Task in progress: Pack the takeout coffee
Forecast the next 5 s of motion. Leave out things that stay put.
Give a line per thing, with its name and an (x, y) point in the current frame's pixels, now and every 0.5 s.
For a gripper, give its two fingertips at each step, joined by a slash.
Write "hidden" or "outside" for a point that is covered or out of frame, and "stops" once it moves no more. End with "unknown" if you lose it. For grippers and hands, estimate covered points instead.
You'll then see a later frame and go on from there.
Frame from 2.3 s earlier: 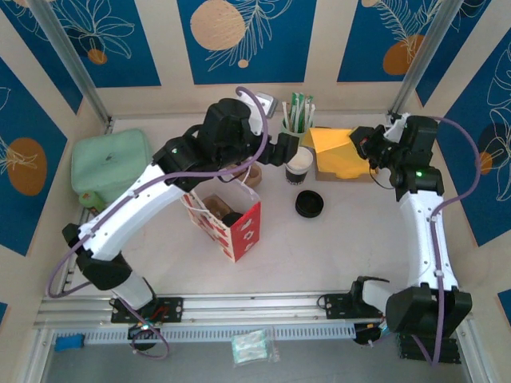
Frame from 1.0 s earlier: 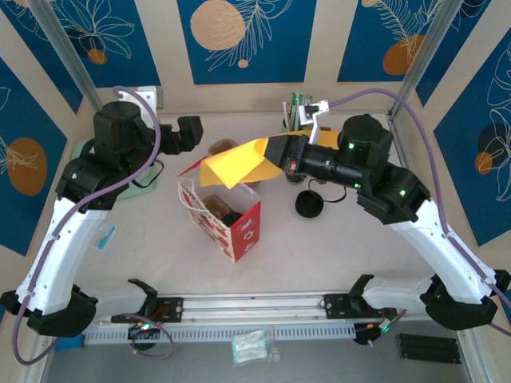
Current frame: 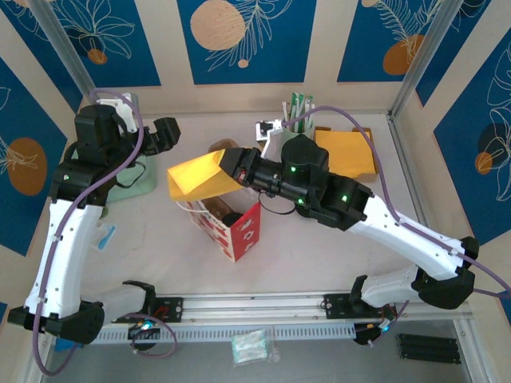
yellow napkin: (203, 176) (209, 161) (215, 147) (219, 149) (217, 157) (212, 161) (212, 169) (211, 169) (215, 168) (220, 166) (222, 167)
robot's left gripper: (141, 131)/(172, 124) (153, 133)/(181, 126) (165, 141)/(188, 134) (187, 167)/(208, 162) (193, 176)/(215, 173) (184, 177)/(207, 174) (185, 179)/(208, 176) (183, 181)/(207, 177) (183, 183)/(207, 179) (185, 184)/(210, 180) (178, 185)/(206, 183)
robot's right gripper: (217, 156)/(217, 156) (241, 112)/(241, 112) (226, 121)/(226, 121) (217, 126)/(217, 126) (207, 136)/(207, 136) (205, 141)/(205, 141) (200, 147)/(201, 147) (199, 149)/(199, 149) (212, 140)/(212, 140) (220, 141)/(220, 141) (222, 143)/(222, 143)

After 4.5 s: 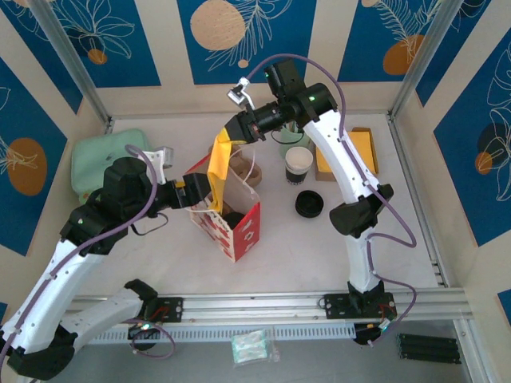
yellow napkin: (220, 166) (222, 167) (222, 170) (221, 182) (221, 184) (221, 186) (221, 188) (227, 188) (223, 190) (218, 192) (214, 195)
robot's left gripper: (185, 184)/(210, 180) (177, 185)/(206, 183) (189, 187)/(216, 187) (177, 184)/(206, 183) (170, 182)/(199, 180) (170, 182)/(199, 180) (170, 182)/(199, 180) (171, 182)/(200, 180) (170, 182)/(199, 180) (167, 180)/(197, 178) (158, 163)/(190, 162)
robot's right gripper: (219, 141)/(220, 141) (222, 143)/(222, 143) (223, 145)/(223, 145) (220, 161)/(220, 161) (212, 177)/(212, 177) (216, 176)/(223, 174) (222, 180)/(232, 174) (233, 175)/(235, 174) (223, 183)/(227, 179) (213, 178)/(227, 168) (224, 171)/(239, 162)

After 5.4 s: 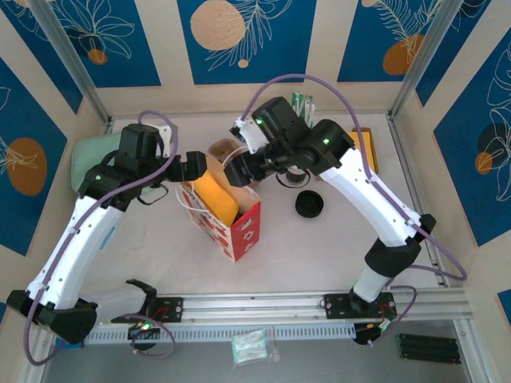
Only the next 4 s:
robot's left gripper: (170, 162)/(201, 160) (189, 159)/(216, 158) (206, 167)/(229, 165) (196, 155)/(222, 154) (163, 137)/(194, 135) (122, 161)/(153, 154) (130, 183)/(159, 178) (141, 192)/(168, 189) (147, 186)/(174, 185)
robot's right gripper: (230, 176)/(244, 167) (252, 160)/(267, 154) (254, 157)/(269, 152) (258, 154)/(273, 149) (282, 153)/(303, 150) (311, 162)/(340, 166) (328, 177)/(356, 183) (328, 180)/(356, 183) (324, 179)/(351, 179)

